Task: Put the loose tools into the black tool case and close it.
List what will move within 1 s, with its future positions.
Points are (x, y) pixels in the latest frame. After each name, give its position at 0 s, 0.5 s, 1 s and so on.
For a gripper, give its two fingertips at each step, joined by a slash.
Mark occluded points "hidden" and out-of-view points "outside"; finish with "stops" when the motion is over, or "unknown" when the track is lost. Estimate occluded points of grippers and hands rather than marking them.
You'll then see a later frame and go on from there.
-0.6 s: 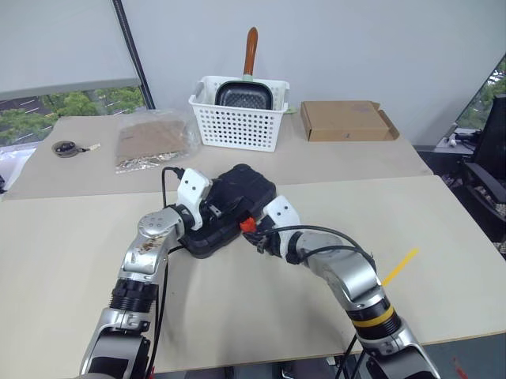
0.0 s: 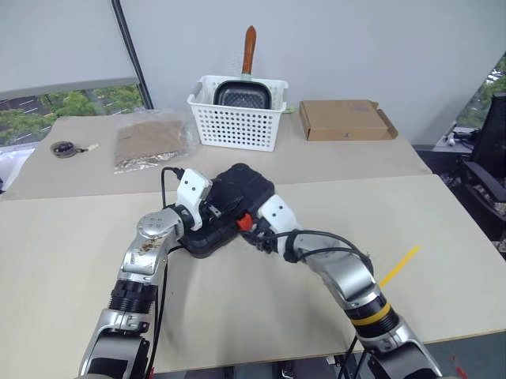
right gripper: (239, 231)/(253, 221) (245, 234)/(261, 217) (254, 250)/(252, 226)

